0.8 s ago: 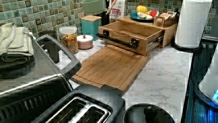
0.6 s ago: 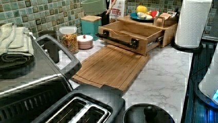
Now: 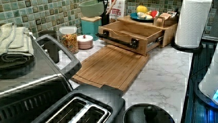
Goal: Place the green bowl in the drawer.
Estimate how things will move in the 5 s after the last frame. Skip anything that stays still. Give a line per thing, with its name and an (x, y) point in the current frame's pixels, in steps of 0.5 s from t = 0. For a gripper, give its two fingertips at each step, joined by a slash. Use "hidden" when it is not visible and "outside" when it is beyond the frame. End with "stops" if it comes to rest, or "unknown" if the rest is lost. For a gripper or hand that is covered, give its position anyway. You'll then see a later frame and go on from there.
green bowl: (91, 9) (99, 12) (108, 15) (117, 16) (115, 5) (116, 7) (120, 11) (124, 23) (129, 32) (130, 33) (131, 35)
black robot gripper: (102, 8)/(104, 10) (108, 11)/(111, 12) (117, 15)/(119, 16) (125, 16)/(127, 18) (122, 8)/(124, 9) (123, 9)/(125, 10) (126, 15)/(128, 16) (131, 26)/(133, 27) (135, 34)/(137, 35) (136, 35)/(138, 36) (136, 37)/(138, 38)

